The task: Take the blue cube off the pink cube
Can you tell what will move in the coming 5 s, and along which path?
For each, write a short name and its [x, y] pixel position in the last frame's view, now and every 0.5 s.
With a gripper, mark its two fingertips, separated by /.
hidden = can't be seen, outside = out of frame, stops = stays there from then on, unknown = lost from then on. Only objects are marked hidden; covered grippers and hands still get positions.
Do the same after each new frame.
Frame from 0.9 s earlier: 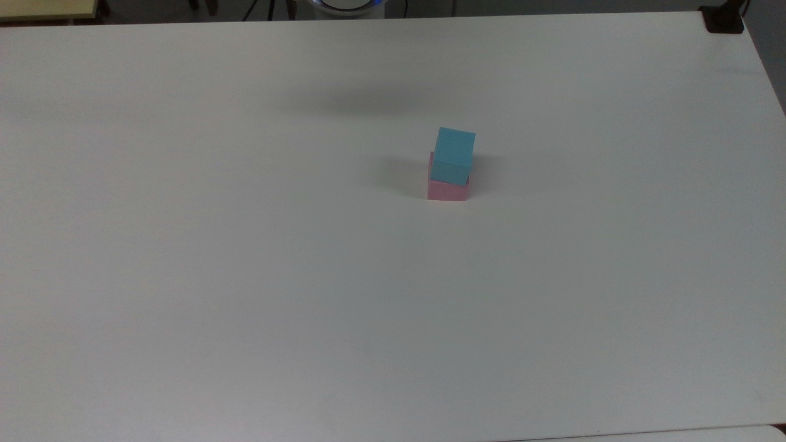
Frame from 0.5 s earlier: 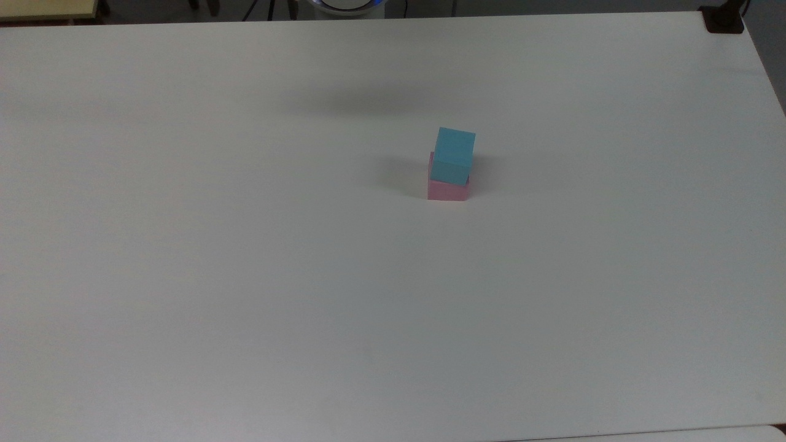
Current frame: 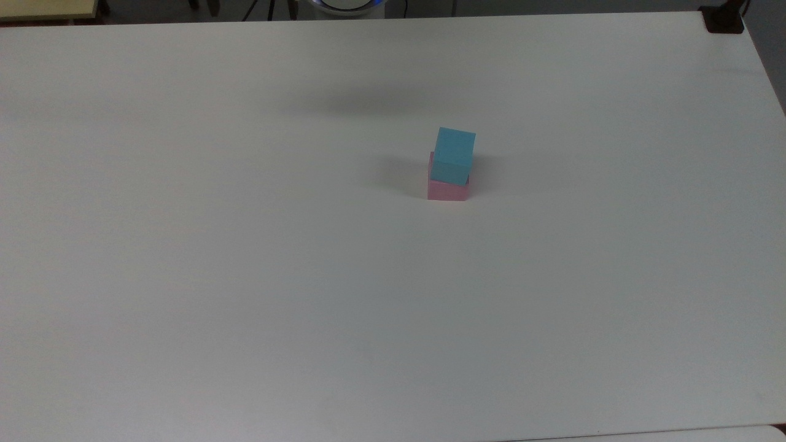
blue cube: [453, 156] [453, 156] [453, 156] [453, 156] [453, 156] [454, 156] [471, 111] [466, 93] [464, 104] stops
black robot gripper: outside [307, 59]/[378, 55] [356, 97]/[424, 100] [392, 124]/[455, 130] [419, 147]/[478, 157] [432, 152]/[475, 160] [451, 112]/[493, 112] [448, 94]/[486, 94] [443, 100]/[483, 101] [423, 82]/[477, 91] [368, 59]/[434, 73]

